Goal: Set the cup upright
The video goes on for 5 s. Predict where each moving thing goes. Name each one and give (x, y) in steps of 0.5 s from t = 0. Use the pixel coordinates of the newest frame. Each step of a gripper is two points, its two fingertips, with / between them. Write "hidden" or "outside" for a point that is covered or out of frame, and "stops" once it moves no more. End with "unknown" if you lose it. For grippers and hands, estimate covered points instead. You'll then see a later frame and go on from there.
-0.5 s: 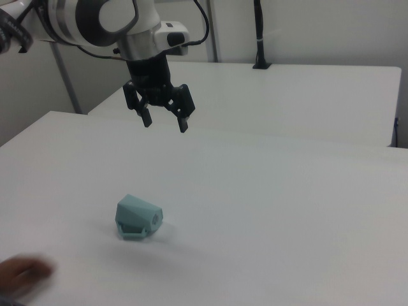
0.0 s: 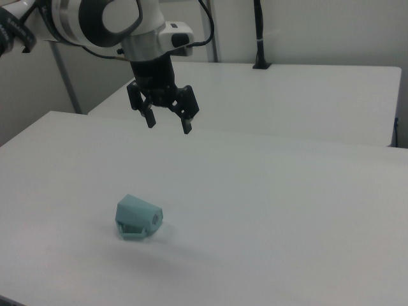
teal faceted mug: (138, 217) (138, 217) (138, 217) (138, 217) (138, 217) (138, 217) (138, 217) (138, 216) (136, 213) (134, 210) (135, 190)
gripper: (188, 131)/(155, 125) (184, 131)/(152, 125) (132, 122)/(107, 121) (98, 140)/(82, 149) (102, 165)/(93, 178) (122, 180)/(115, 195) (133, 189)/(127, 204) (139, 197)/(135, 207) (140, 202)/(139, 204) (140, 200)/(139, 202) (133, 175)/(133, 175)

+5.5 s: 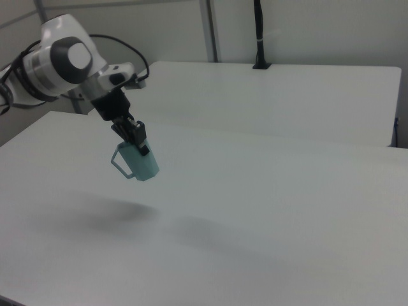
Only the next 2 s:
teal faceted mug: (137, 159) (146, 176) (154, 193) (156, 196) (157, 198)
gripper: (146, 152)/(145, 152) (162, 170)/(161, 169) (167, 194)/(166, 193) (169, 199)/(168, 198) (172, 201)/(166, 194)

